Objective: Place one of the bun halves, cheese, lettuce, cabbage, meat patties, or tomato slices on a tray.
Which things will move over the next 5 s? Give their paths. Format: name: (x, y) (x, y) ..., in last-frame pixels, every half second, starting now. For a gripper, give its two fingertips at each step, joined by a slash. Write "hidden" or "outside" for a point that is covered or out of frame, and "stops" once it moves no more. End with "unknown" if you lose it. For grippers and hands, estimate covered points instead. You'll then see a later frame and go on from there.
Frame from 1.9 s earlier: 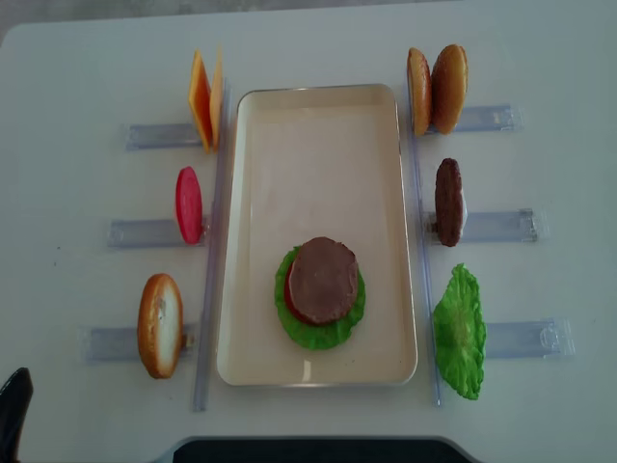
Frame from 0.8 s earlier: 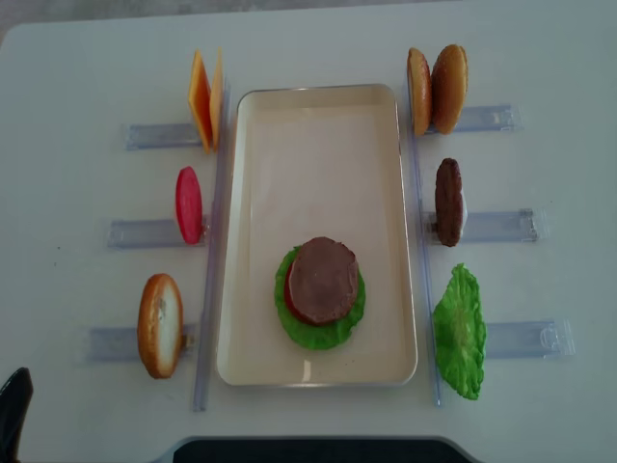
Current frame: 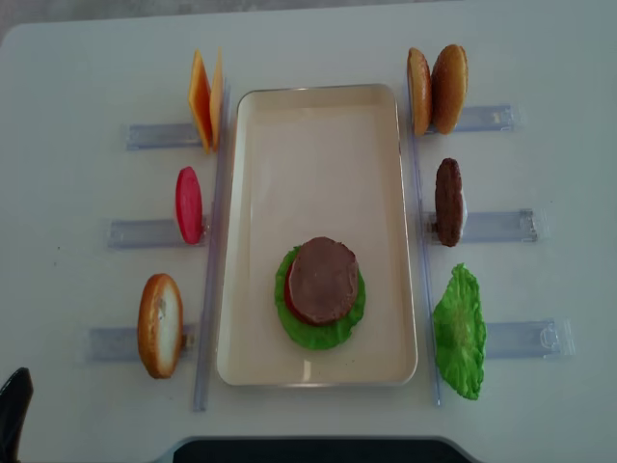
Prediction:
black robot gripper: (25, 369)/(0, 372) (25, 369)/(0, 372) (30, 367)/(0, 370) (21, 248)/(0, 255) (17, 146)/(0, 157) (18, 71)/(0, 84) (31, 9)/(11, 24) (109, 18)/(79, 32) (188, 27)/(147, 40) (239, 40)/(193, 52) (243, 60)/(198, 72)

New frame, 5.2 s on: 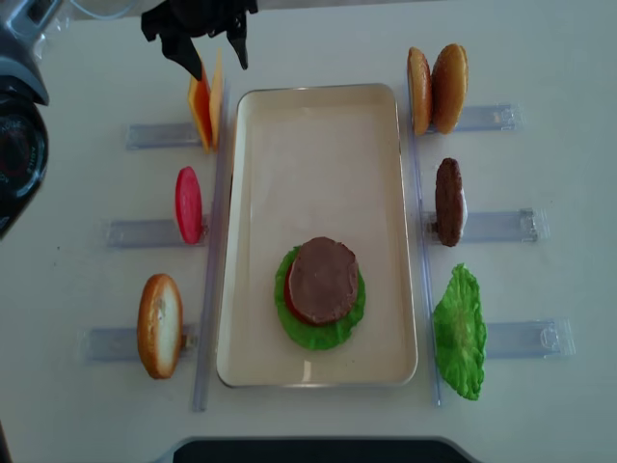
yellow cheese slice: (216, 99) (216, 99) (216, 99) (216, 99) (216, 99) (216, 99) (215, 99) (216, 92) (223, 38) (221, 36) (184, 93)
black robot gripper: (245, 68)/(200, 80) (244, 76)/(200, 86) (247, 90)/(203, 98) (244, 92)/(200, 98) (241, 93)/(198, 98) (234, 92)/(203, 96) (226, 92)/(208, 94) (220, 84)/(213, 85) (223, 25)/(216, 26) (220, 22)/(214, 23) (179, 88)/(171, 89)

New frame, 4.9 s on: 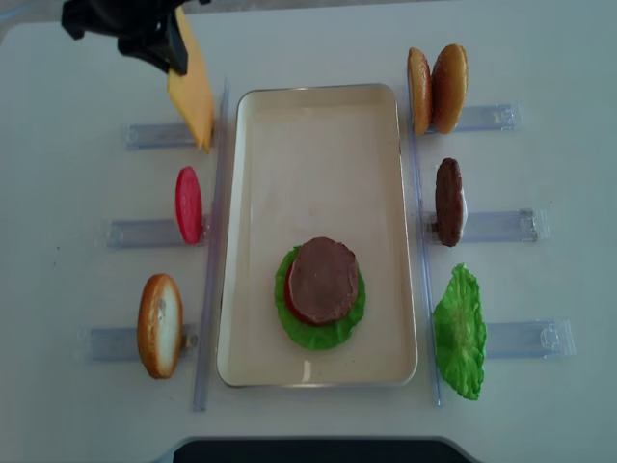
yellow cheese slice: (189, 75) (157, 184) (147, 236) (199, 238) (286, 216) (324, 205) (337, 229) (342, 251) (330, 270) (320, 268) (321, 263)
black robot gripper: (184, 70)/(176, 71) (152, 177)/(144, 180) (143, 228)/(135, 231) (193, 229)/(186, 232) (276, 207)/(269, 211) (311, 196)/(305, 201) (327, 219)/(321, 224) (333, 239)/(327, 244) (320, 258)/(315, 263) (311, 260)/(305, 266) (312, 257)/(306, 263)

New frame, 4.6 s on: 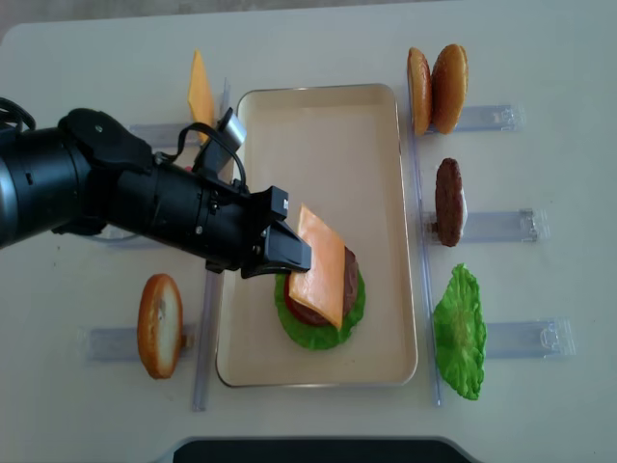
yellow cheese slice: (318, 266) (322, 262) (325, 259) (328, 256) (325, 259) (320, 269) (317, 276) stops
black robot gripper: (309, 259)/(304, 266) (313, 256)/(307, 263) (316, 253)/(310, 259) (318, 250)/(312, 257) (317, 253)/(309, 262) (318, 259)/(297, 276) (318, 265)/(286, 289) (312, 280)/(274, 307) (306, 298)/(266, 320) (255, 196)/(206, 209) (188, 90)/(135, 104)

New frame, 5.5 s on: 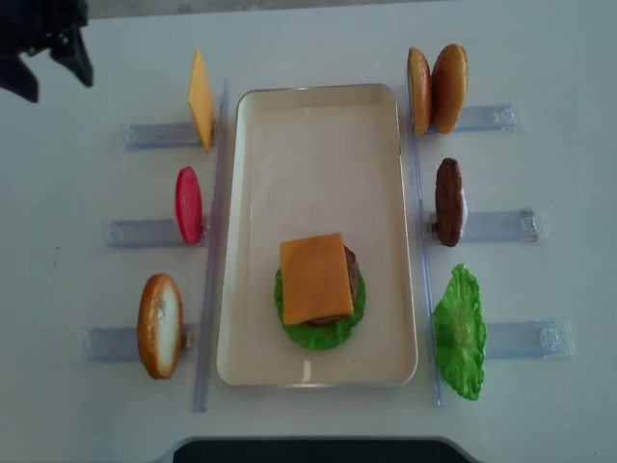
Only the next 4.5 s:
black robot gripper: (91, 85)/(36, 100) (36, 97)/(1, 112) (31, 87)/(0, 102) (27, 50)/(0, 66) outside outside (15, 351)/(0, 359) (28, 361)/(0, 367) (41, 371)/(0, 375) (54, 381)/(0, 384)

